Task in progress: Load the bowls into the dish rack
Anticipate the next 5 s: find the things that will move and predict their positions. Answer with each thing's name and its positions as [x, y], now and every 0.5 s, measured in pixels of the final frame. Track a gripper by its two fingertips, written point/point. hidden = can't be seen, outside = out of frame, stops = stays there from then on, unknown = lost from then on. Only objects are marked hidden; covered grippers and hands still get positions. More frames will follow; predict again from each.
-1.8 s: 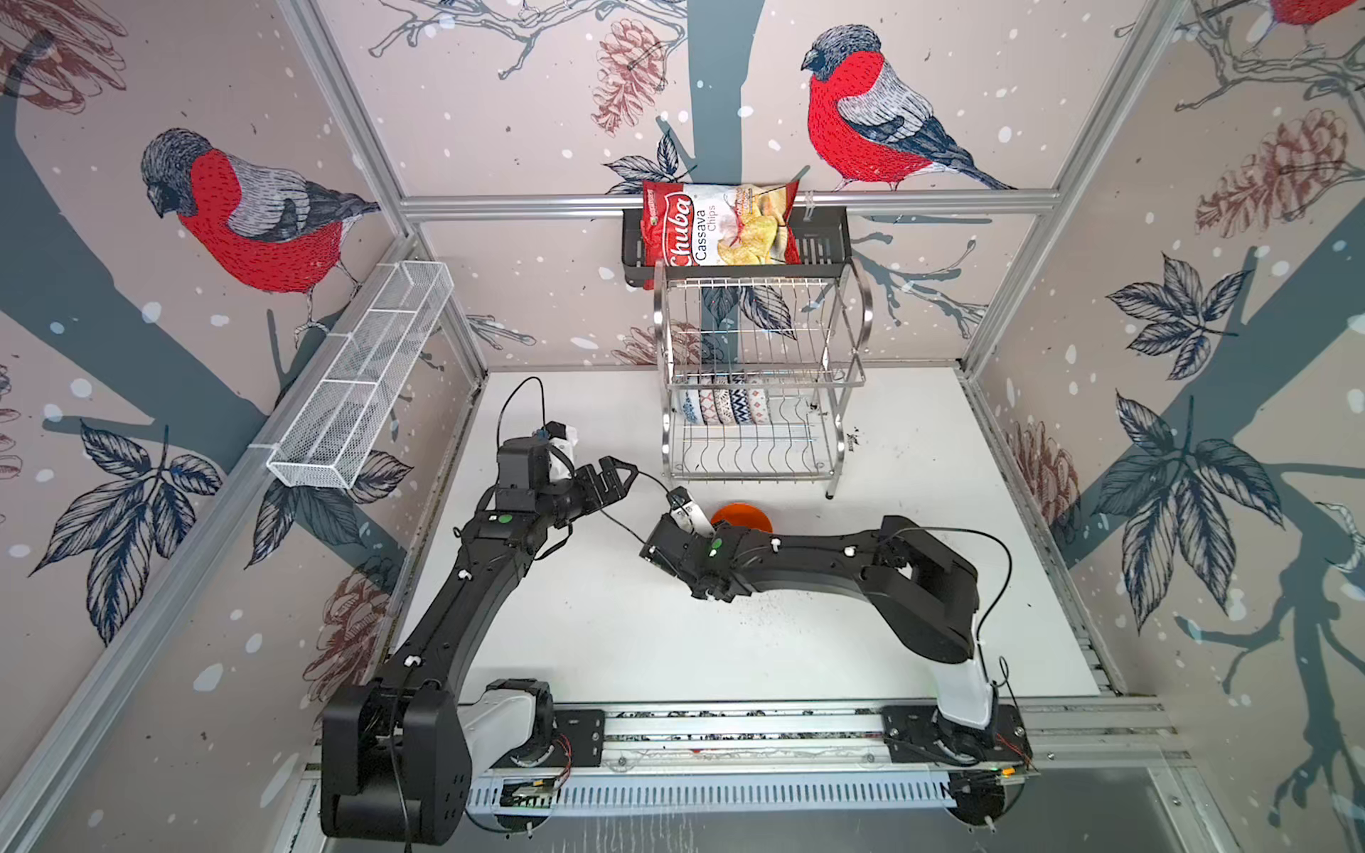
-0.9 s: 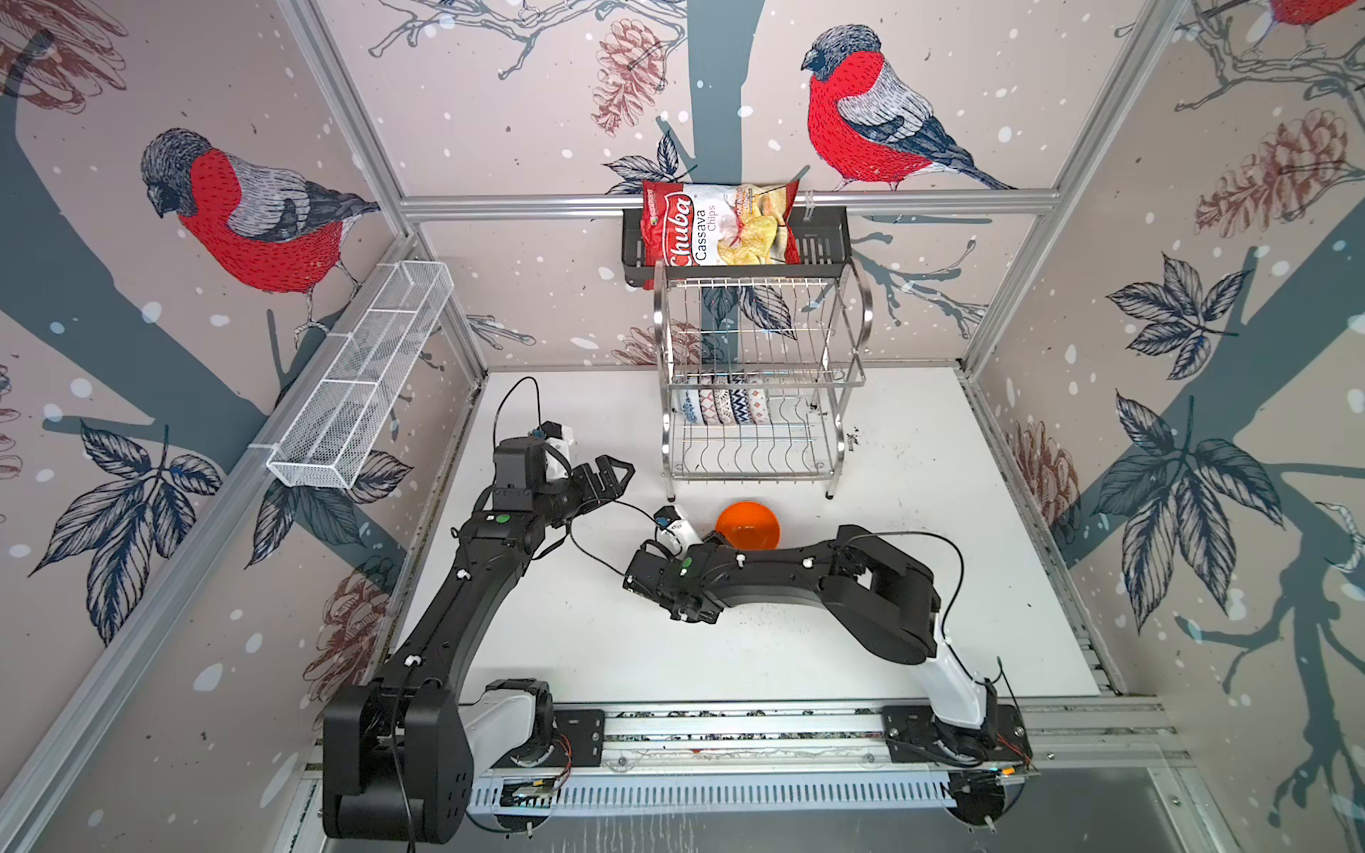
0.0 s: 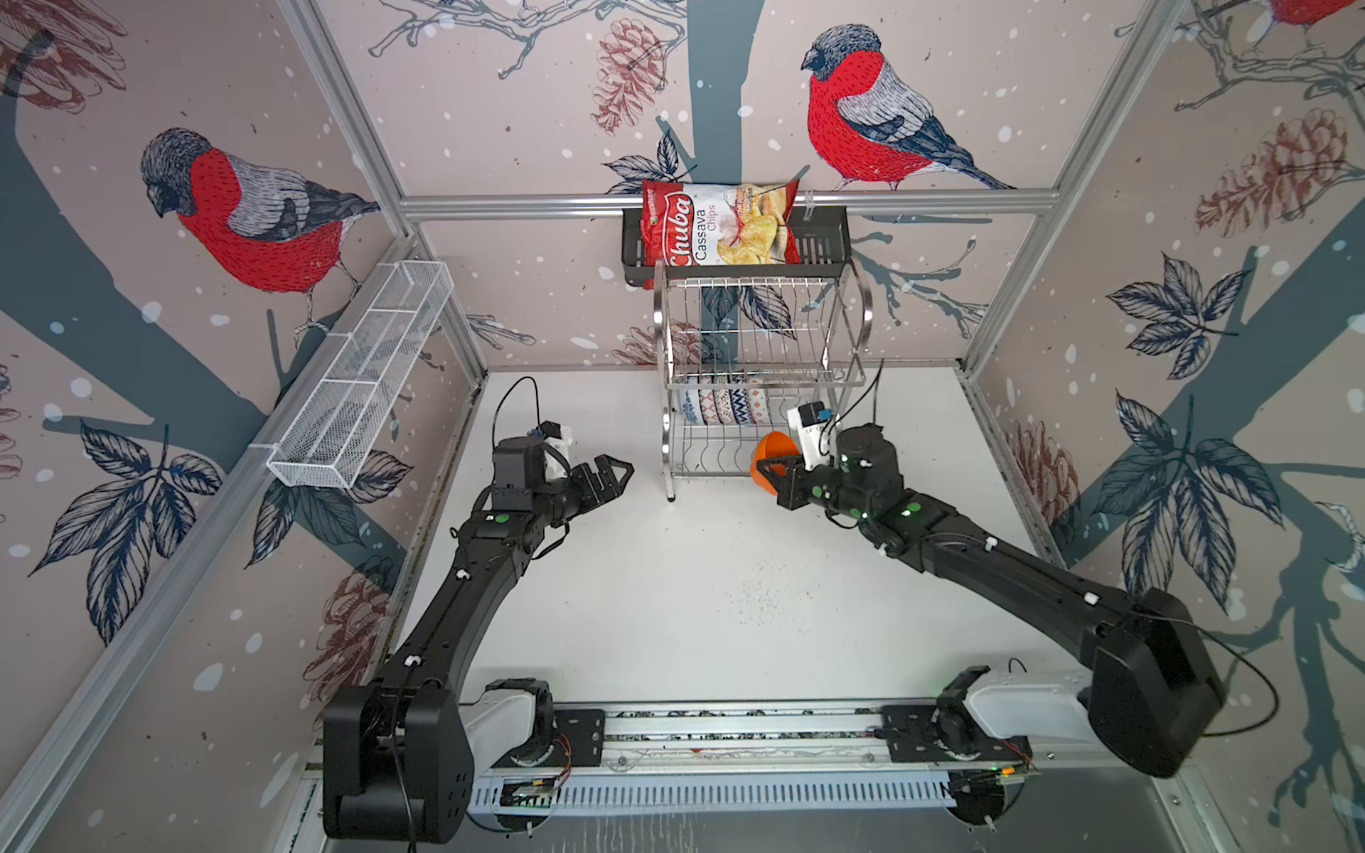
orange bowl: [774, 463] [781, 450] [786, 450] [792, 452] [770, 452] [759, 440] [752, 425] [749, 414] stops
robot's right gripper: [757, 465]/[759, 465] [783, 438]/[784, 438] [787, 441]/[788, 441] [797, 439]/[798, 439] [776, 440]/[776, 441] [761, 421]/[761, 422] [756, 403]/[757, 404] [760, 391]/[760, 392] stops

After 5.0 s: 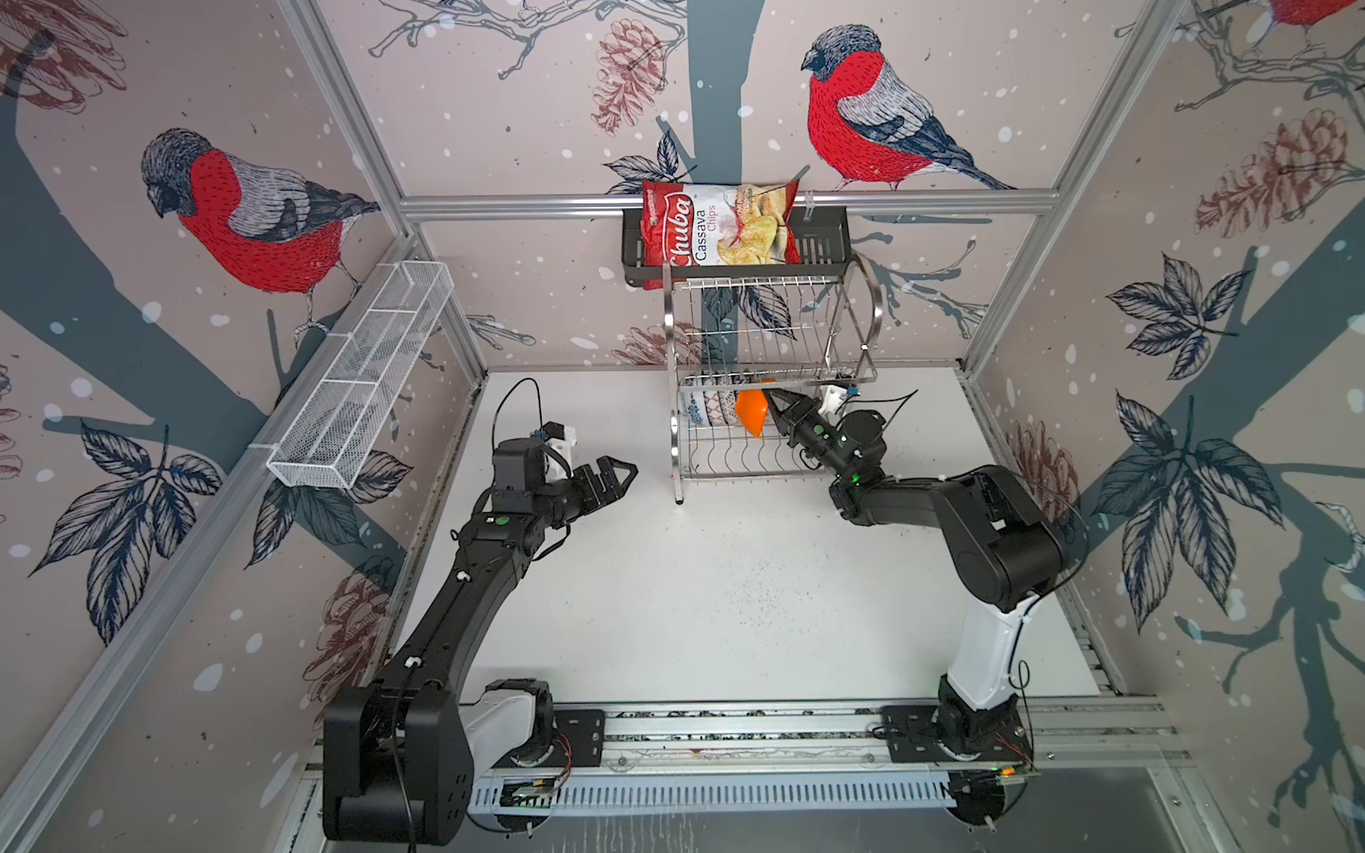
orange bowl: [751, 409] [751, 407] [740, 414] [728, 425] [713, 439] [700, 446] stops
robot's right gripper: [765, 386]/[765, 388] [765, 383]/[765, 384] [747, 388]/[747, 390] [740, 404]/[740, 405] [717, 428]/[717, 429] [705, 433]/[706, 434] stops

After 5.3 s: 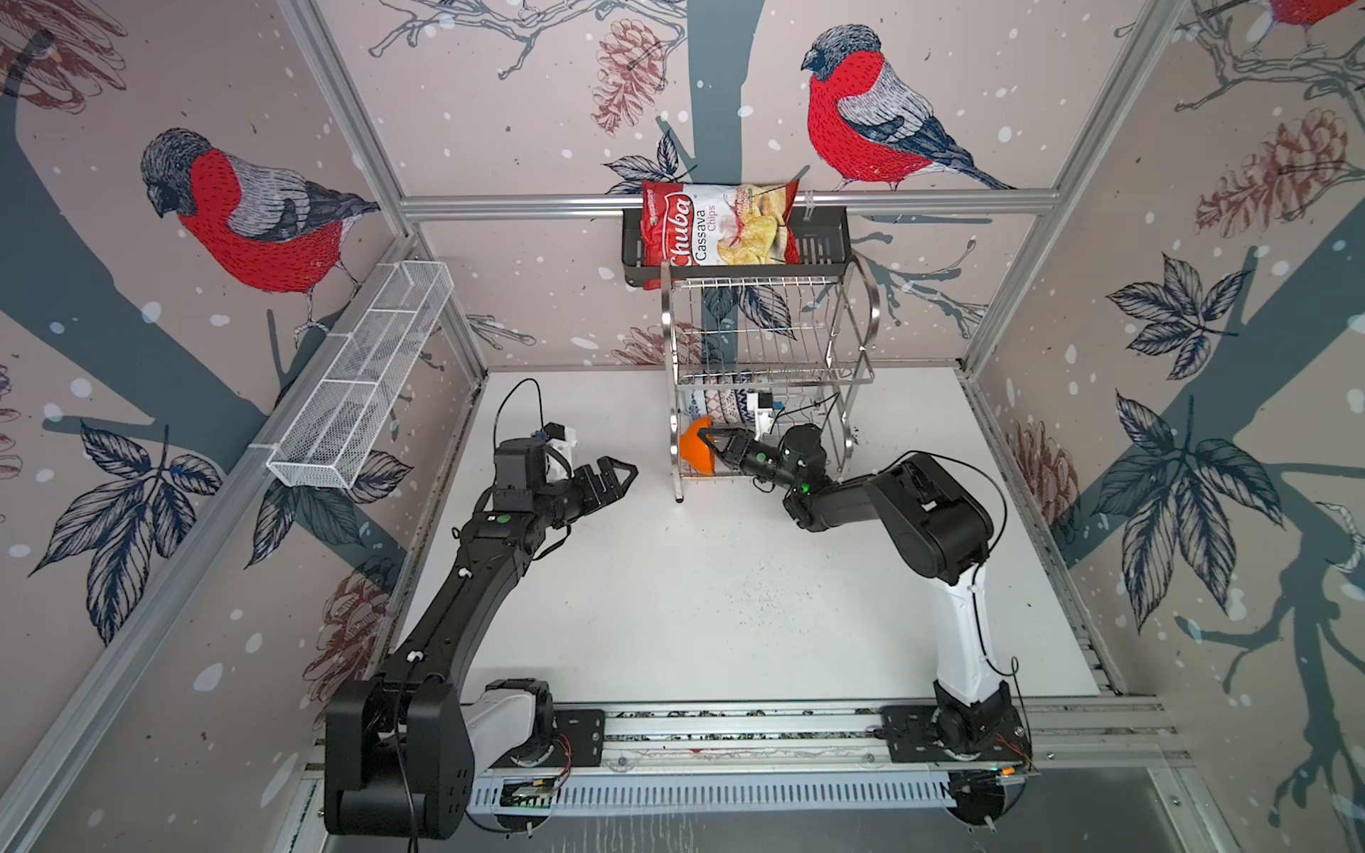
robot's left gripper: [600, 489]/[635, 470] [600, 489]/[635, 470] [600, 489]/[635, 470] [600, 489]/[635, 470] [600, 489]/[635, 470] [600, 489]/[635, 470] [600, 489]/[635, 470] [600, 489]/[635, 470] [598, 488]/[634, 470] [602, 477]/[641, 462] [529, 501]/[583, 486]
robot's right gripper: [699, 435]/[700, 436] [697, 434]/[700, 437] [699, 432]/[705, 438] [701, 435]/[709, 444] [699, 431]/[708, 442] [706, 418]/[717, 431] [714, 418]/[726, 432] [742, 438]/[758, 450] [807, 444]/[833, 456] [893, 439]/[932, 465] [926, 467]/[975, 495]

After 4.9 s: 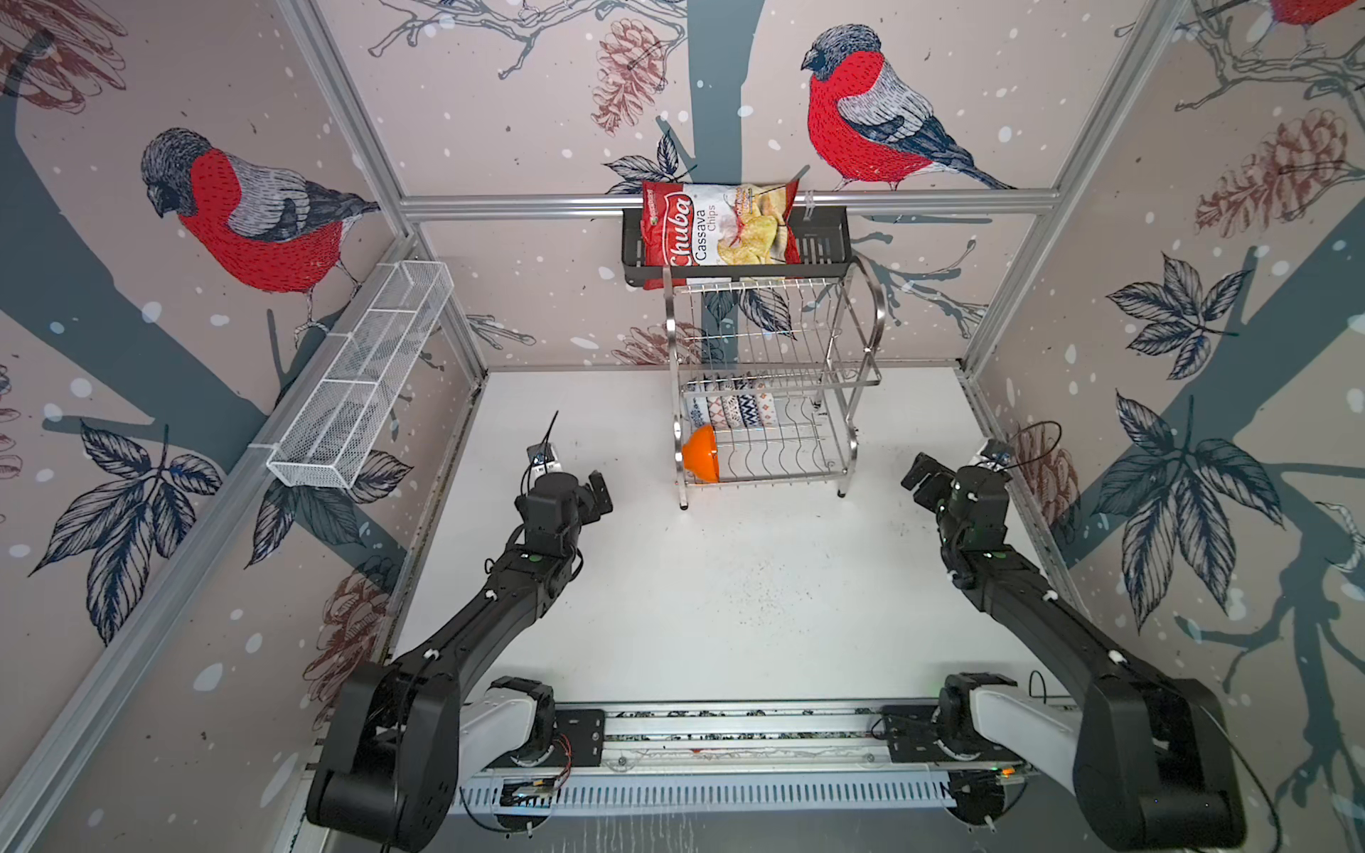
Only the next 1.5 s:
robot's left gripper: [544, 489]/[595, 474] [511, 501]/[565, 486] [518, 486]/[572, 476] [518, 485]/[572, 476]
robot's right gripper: [921, 456]/[969, 484] [931, 478]/[984, 503] [917, 487]/[973, 506] [925, 469]/[979, 490]

